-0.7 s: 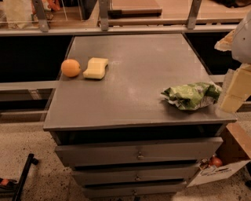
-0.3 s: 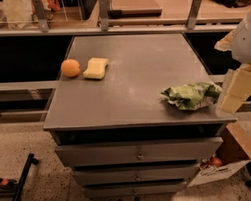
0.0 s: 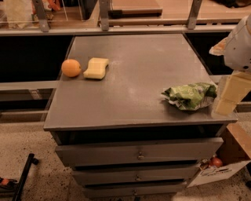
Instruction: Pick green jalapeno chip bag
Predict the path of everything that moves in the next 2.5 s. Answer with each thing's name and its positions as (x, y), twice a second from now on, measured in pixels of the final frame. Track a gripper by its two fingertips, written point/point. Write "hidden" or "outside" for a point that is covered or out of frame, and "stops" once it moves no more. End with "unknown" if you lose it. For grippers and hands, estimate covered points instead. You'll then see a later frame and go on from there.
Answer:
robot gripper: (217, 116)/(210, 52) (205, 121)/(198, 68) (195, 117)/(188, 85) (192, 112)/(187, 89) (191, 106)/(188, 91) (194, 99)/(191, 85)

